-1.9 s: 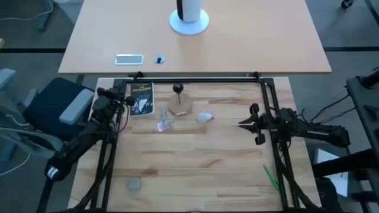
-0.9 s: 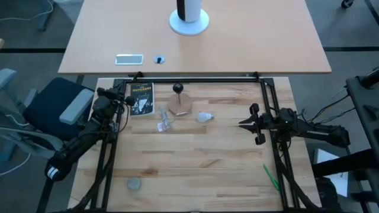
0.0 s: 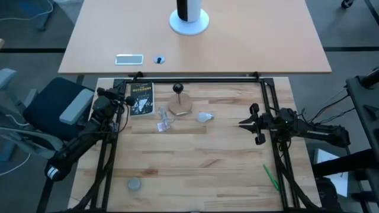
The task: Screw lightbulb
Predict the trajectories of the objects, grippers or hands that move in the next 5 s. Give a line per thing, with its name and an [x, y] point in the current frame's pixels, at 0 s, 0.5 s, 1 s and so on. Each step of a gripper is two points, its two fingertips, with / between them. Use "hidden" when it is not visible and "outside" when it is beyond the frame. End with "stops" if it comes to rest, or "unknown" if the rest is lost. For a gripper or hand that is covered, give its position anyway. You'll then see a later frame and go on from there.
robot's left gripper: [123, 85]/[123, 85] [123, 85]/[123, 85] [123, 85]/[123, 85] [136, 88]/[136, 88] [129, 82]/[129, 82] [137, 85]/[137, 85] [138, 91]/[138, 91] [157, 93]/[157, 93] [159, 99]/[160, 102] [160, 99]/[162, 103] [160, 100]/[163, 104]
robot's right gripper: [239, 126]/[238, 124] [239, 126]/[238, 123] [239, 125]/[239, 123] [239, 112]/[240, 109] [231, 105]/[231, 103] [213, 105]/[213, 102] [208, 108]/[208, 105] [210, 108]/[210, 106] [214, 110]/[215, 104] [211, 118]/[213, 109] [206, 121]/[207, 112]

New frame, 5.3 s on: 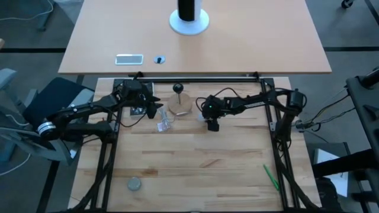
white light bulb: [205, 117] [201, 111] [196, 102] [190, 87] [181, 77] [177, 78] stops
robot's left gripper: [160, 100]/[163, 105] [162, 98]/[164, 103] [164, 88]/[166, 93] [162, 81]/[164, 86] [165, 78]/[167, 83] [164, 74]/[167, 79] [168, 74]/[172, 79] [168, 73]/[172, 78] [169, 73]/[172, 78] [169, 73]/[172, 78] [164, 72]/[168, 77]
robot's right gripper: [204, 122]/[205, 113] [205, 120]/[205, 116] [193, 104]/[194, 99] [185, 93]/[185, 88] [175, 79]/[176, 75] [173, 83]/[173, 79] [172, 85]/[173, 78] [171, 91]/[172, 83] [172, 91]/[173, 82] [174, 91]/[175, 81] [179, 91]/[181, 81]

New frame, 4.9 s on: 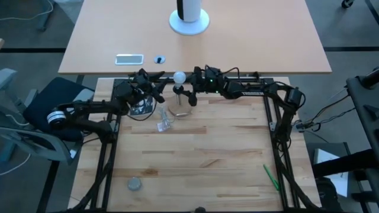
robot's left gripper: [165, 72]/[169, 77] [163, 78]/[164, 80] [169, 82]/[169, 82] [173, 78]/[173, 78] [175, 80]/[175, 80] [174, 81]/[174, 81] [173, 81]/[173, 81] [166, 81]/[166, 81] [169, 88]/[169, 88] [170, 84]/[170, 84] [170, 82]/[170, 82]
robot's right gripper: [177, 90]/[179, 80] [192, 77]/[195, 70] [189, 75]/[189, 75] [189, 73]/[189, 73] [185, 79]/[185, 79] [184, 78]/[184, 78] stops

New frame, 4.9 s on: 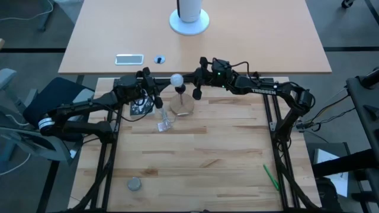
robot's right gripper: [182, 77]/[182, 77] [182, 78]/[182, 78] [183, 78]/[183, 78] [183, 79]/[183, 79] [184, 79]/[184, 79] [189, 72]/[189, 72] [185, 76]/[185, 76] stops

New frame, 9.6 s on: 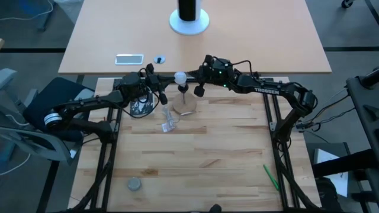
robot's right gripper: [188, 73]/[188, 73] [188, 73]/[188, 73] [186, 75]/[186, 75] [187, 73]/[187, 73] [186, 75]/[186, 75] [186, 77]/[186, 77] [186, 80]/[186, 80] [187, 82]/[187, 82] [189, 78]/[189, 78] stops

